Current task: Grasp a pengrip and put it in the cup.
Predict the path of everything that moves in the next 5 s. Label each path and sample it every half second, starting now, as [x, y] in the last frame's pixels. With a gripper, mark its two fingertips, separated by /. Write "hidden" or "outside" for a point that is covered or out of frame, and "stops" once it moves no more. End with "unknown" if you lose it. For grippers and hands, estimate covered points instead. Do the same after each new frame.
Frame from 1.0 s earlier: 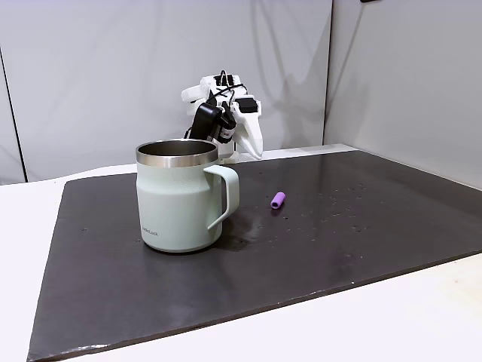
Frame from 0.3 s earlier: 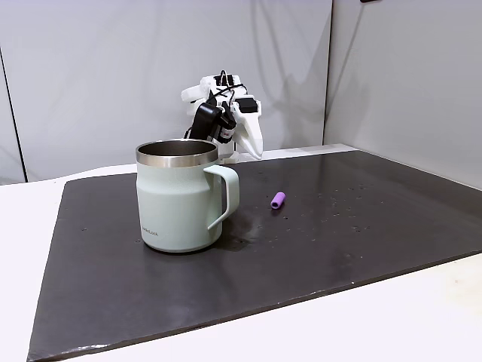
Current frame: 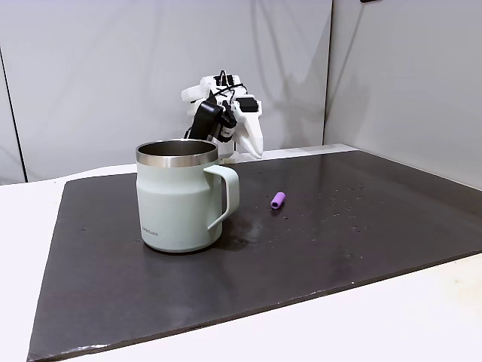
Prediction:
purple pen grip: [278, 200] [278, 200] [278, 200] [273, 199] [273, 200] [272, 199] [268, 191] [265, 156] [235, 113] [207, 94] [196, 100]
white robot gripper: [258, 158]/[261, 156] [255, 149]/[258, 146] [267, 191]/[270, 189] [272, 194]/[285, 192] [264, 199]/[283, 197] [261, 201]/[277, 201] [263, 192]/[269, 192] [262, 158]/[266, 158] [234, 114]/[235, 112] [205, 95]/[205, 93] [194, 101]/[194, 98]

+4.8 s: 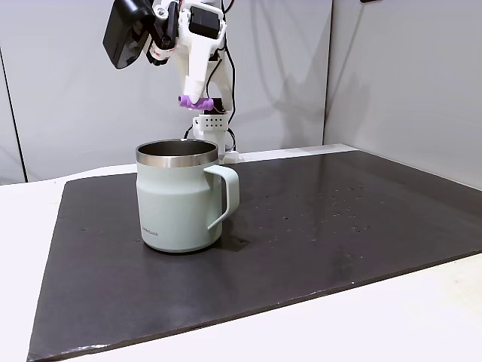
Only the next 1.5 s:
white robot gripper: [194, 104]/[194, 102] [194, 97]/[195, 94] [180, 99]/[191, 83] [166, 101]/[186, 73]

